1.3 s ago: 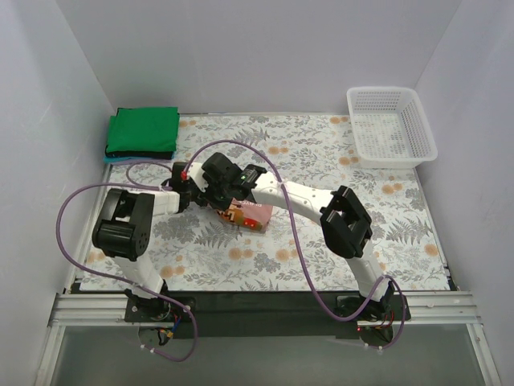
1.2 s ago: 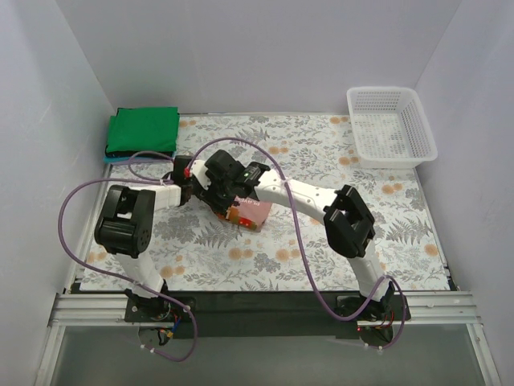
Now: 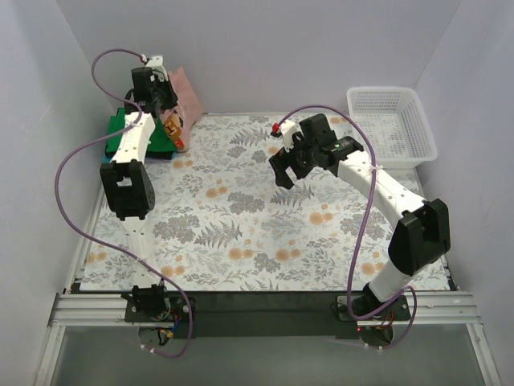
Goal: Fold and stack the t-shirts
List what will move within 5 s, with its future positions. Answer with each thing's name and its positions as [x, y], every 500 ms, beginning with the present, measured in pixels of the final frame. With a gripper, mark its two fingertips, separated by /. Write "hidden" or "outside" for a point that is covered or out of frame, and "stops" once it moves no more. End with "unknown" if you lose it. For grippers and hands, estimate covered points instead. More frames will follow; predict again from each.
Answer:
folded pink printed t-shirt: [180, 110] [177, 110] [175, 107] [166, 108] [156, 110] [150, 118] [149, 120] [148, 122] stops
robot's left gripper: [175, 98]/[177, 98] [170, 100]/[172, 100] [170, 93]/[172, 93] [165, 94]/[167, 94] [142, 97]/[144, 97] [133, 111]/[135, 110] [129, 116]/[131, 116] [118, 117]/[128, 116] [98, 106]/[120, 103] [119, 103]/[122, 102] [123, 134]/[124, 133]
robot's right gripper: [277, 182]/[293, 165] [276, 183]/[292, 166] [276, 183]/[292, 166] [275, 184]/[291, 167] [274, 187]/[290, 171] [273, 190]/[288, 174] [271, 192]/[286, 176] stops

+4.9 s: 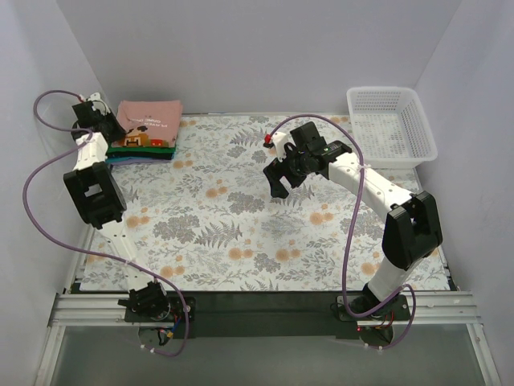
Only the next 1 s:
robot's left gripper: [124, 132]/[126, 132] [99, 134]/[112, 129] [103, 117]/[131, 113]
robot's right gripper: [272, 194]/[287, 178] [276, 189]/[292, 171] [320, 174]/[343, 163]

